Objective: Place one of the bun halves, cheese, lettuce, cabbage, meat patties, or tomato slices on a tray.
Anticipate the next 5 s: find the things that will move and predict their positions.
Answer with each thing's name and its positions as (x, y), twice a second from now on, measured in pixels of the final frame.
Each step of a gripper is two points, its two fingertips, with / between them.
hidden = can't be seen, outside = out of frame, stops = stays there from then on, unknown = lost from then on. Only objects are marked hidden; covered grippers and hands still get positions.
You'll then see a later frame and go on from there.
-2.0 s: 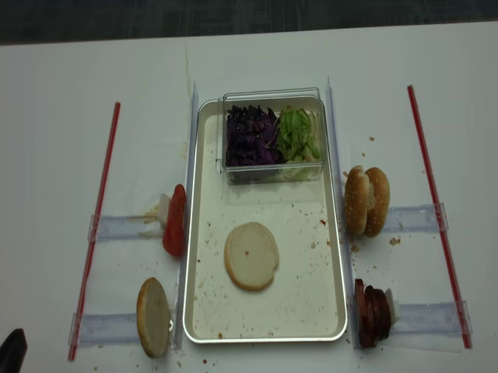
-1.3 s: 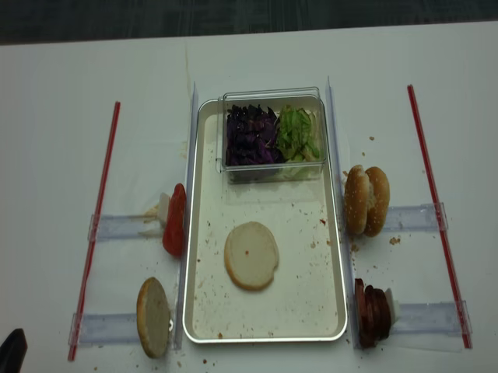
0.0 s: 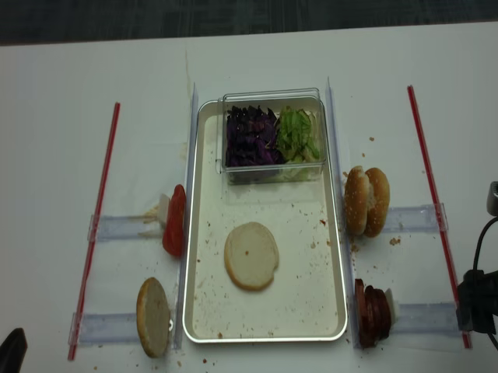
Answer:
green lettuce leaf: (294, 134) (294, 134) (294, 134) (294, 134) (294, 134) (294, 134) (294, 134) (294, 134) (295, 134) (294, 128) (293, 110)
right gripper: (461, 330)/(496, 334) (454, 266)/(496, 269) (440, 186)/(496, 188) (418, 139)/(470, 144) (403, 110)/(451, 116) (359, 119)/(404, 116) (294, 123)/(335, 106) (284, 134)/(319, 118) (287, 139)/(307, 130) (293, 129)/(300, 125) (292, 105)/(298, 101)

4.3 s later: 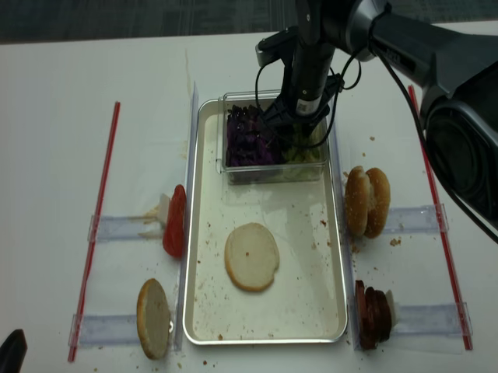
green lettuce leaf: (295, 135) (294, 118) (293, 100) (291, 84) (295, 79) (315, 106) (320, 142) (275, 200) (261, 233) (257, 244) (253, 249)
right gripper: (293, 140)/(300, 136) (293, 115)/(299, 112) (292, 91)/(297, 87) (291, 77)/(297, 73) (297, 73)/(302, 69) (316, 102)/(322, 99) (319, 138)/(326, 134) (274, 195)/(280, 191) (259, 228)/(265, 224) (254, 240)/(261, 236) (250, 249)/(256, 245)

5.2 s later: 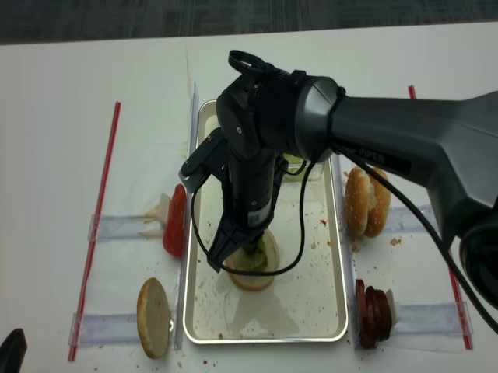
green lettuce leaf: (251, 251) (251, 251) (249, 252) (243, 253) stops
right gripper: (248, 252)/(254, 247) (248, 253)/(256, 247) (244, 258)/(263, 239) (242, 257)/(268, 230) (241, 245)/(268, 217) (240, 234)/(268, 205) (312, 182)/(347, 162) (387, 128)/(428, 117) (429, 155)/(475, 150) (448, 247)/(492, 245) (465, 309)/(496, 312)

